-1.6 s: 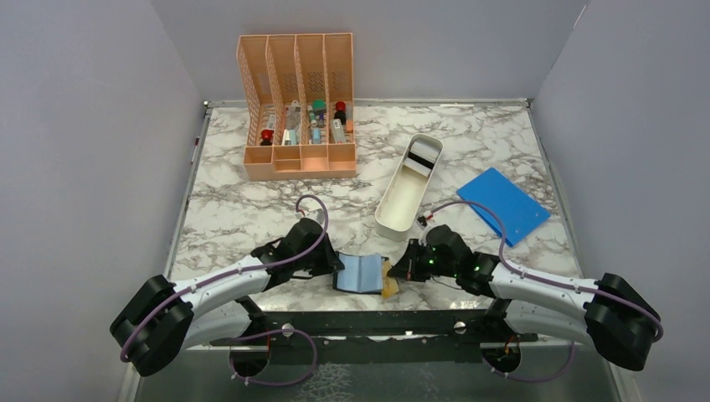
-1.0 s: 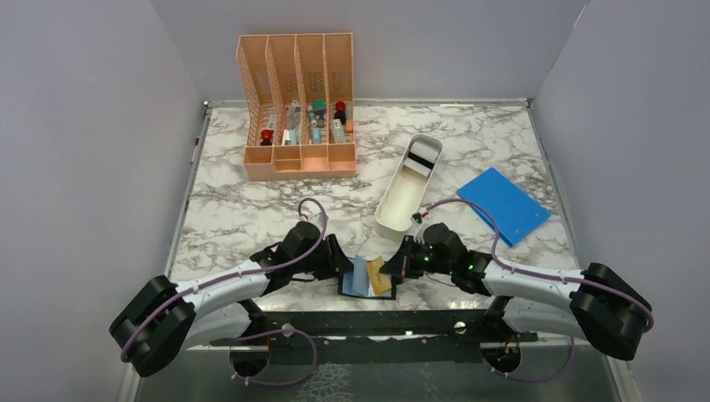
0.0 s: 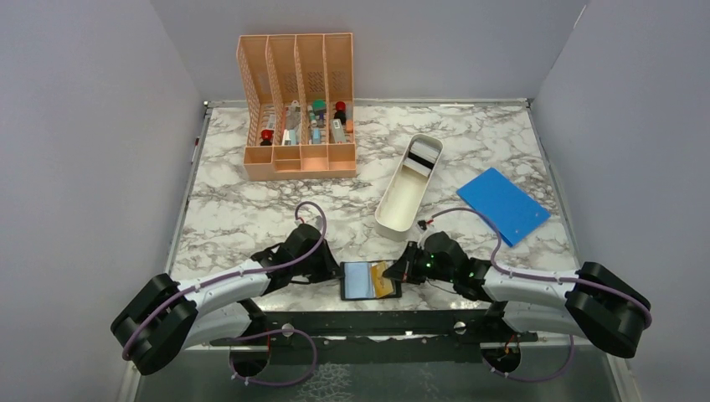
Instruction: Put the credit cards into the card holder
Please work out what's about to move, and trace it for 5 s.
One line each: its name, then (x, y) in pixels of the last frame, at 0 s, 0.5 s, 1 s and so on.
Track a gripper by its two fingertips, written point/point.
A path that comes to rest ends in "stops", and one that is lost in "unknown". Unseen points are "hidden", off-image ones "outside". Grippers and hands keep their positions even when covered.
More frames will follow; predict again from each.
gold credit card: (383, 279) (379, 278) (376, 278) (374, 279) stops
robot's left gripper: (344, 274)/(344, 274) (344, 274)/(344, 274) (345, 274)/(345, 274) (346, 274)/(346, 274) (346, 274)/(346, 274) (347, 274)/(347, 274) (347, 274)/(347, 274) (349, 273)/(349, 273) (350, 272)/(350, 272) (350, 272)/(350, 272) (354, 271)/(359, 269)
robot's right gripper: (384, 273)/(384, 273) (382, 273)/(382, 273) (378, 272)/(378, 272) (376, 272)/(382, 274) (376, 274)/(385, 275) (368, 278)/(375, 279) (367, 279)/(372, 280) (375, 279)/(383, 280) (370, 282)/(375, 283) (372, 284)/(378, 284) (384, 282)/(386, 282)

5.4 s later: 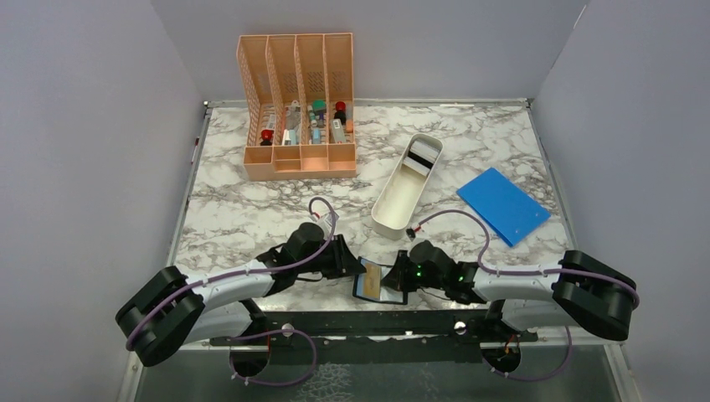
gold credit card: (373, 281) (374, 281) (375, 281) (376, 279) (376, 279) hidden hidden hidden hidden hidden (392, 285)
robot's left gripper: (361, 270)/(365, 269) (366, 271)/(367, 271) (369, 270)/(370, 270) (372, 270)/(372, 270) (373, 269)/(374, 269) (373, 269)/(374, 269) (374, 270)/(374, 270) (375, 268)/(376, 268) (376, 268)/(377, 268) (360, 270)/(363, 270) (359, 269)/(367, 268)
robot's right gripper: (382, 281)/(383, 281) (380, 281)/(381, 281) (379, 281)/(381, 281) (379, 281)/(380, 281) (378, 281)/(379, 281) (378, 281)/(379, 281) (379, 281)/(379, 281) (383, 281)/(387, 281) (395, 275)/(400, 276) (393, 263)/(401, 262) (382, 223)/(400, 216)

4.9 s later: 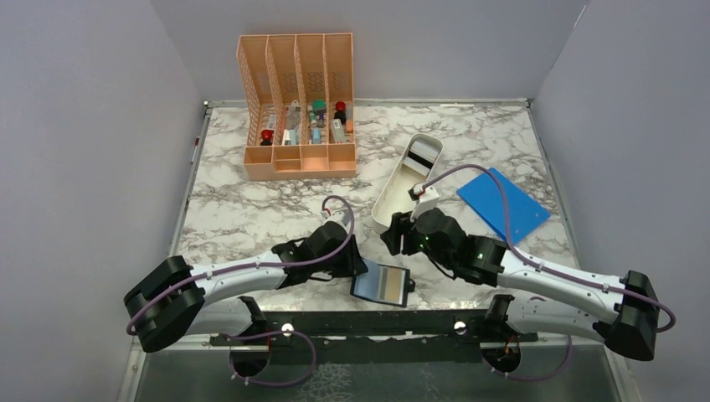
gold credit card: hidden hidden hidden hidden hidden hidden hidden hidden (417, 160) (412, 193) (405, 252)
robot's right gripper: (382, 234)/(400, 229) (391, 197)/(409, 188) (411, 172)/(426, 160) (410, 171)/(421, 157) (416, 164)/(423, 155) (417, 159)/(420, 155) (418, 159)/(418, 159) (418, 157)/(418, 157) (420, 157)/(420, 157) (415, 188)/(415, 188) (410, 249)/(410, 249)

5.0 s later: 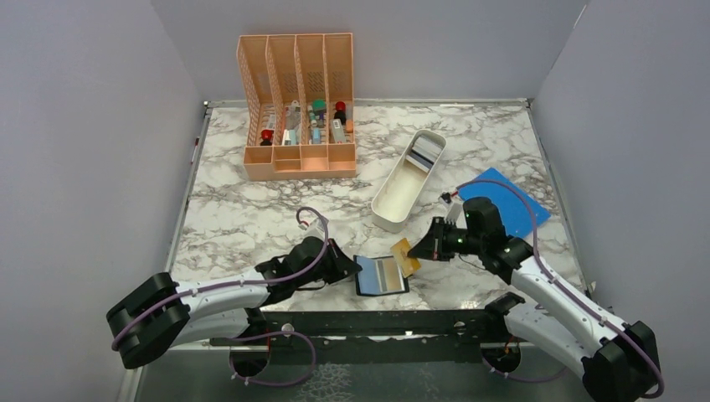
gold credit card: (405, 257) (404, 271) (398, 277) (397, 278) (395, 277) (394, 274) (393, 275) (392, 275) (392, 276) (389, 277) (383, 280)
robot's right gripper: (409, 252)/(409, 252) (407, 268)/(407, 268) (401, 274)/(401, 274) (401, 277)/(401, 277) (400, 272)/(400, 272) (396, 271)/(396, 271) (395, 270)/(395, 270) (394, 272)/(395, 273) (398, 271)/(403, 272) (396, 274)/(397, 274) (390, 276)/(391, 276)

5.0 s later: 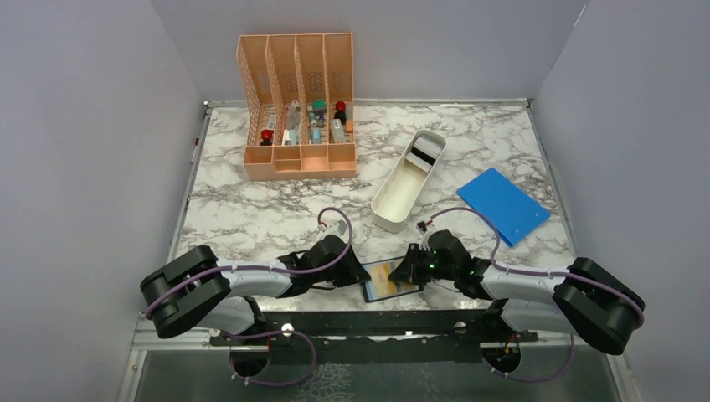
robot's right gripper: (390, 276)/(391, 276) (390, 277)/(395, 277) (386, 278)/(388, 278) (384, 279)/(387, 279) (386, 276)/(390, 275) (389, 277)/(391, 277) (387, 278)/(388, 278) (387, 278)/(389, 278) (387, 278)/(389, 278) (396, 272)/(399, 272) (401, 254)/(408, 253)

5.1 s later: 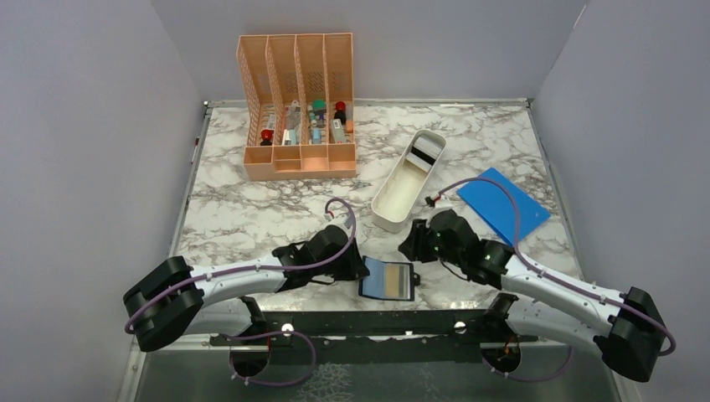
robot's right gripper: (400, 246)/(409, 245) (390, 189)/(405, 183) (411, 165)/(423, 156) (408, 163)/(417, 152) (411, 163)/(419, 152) (413, 163)/(421, 152) (416, 165)/(423, 154) (420, 163)/(426, 154) (421, 160)/(425, 153) stops

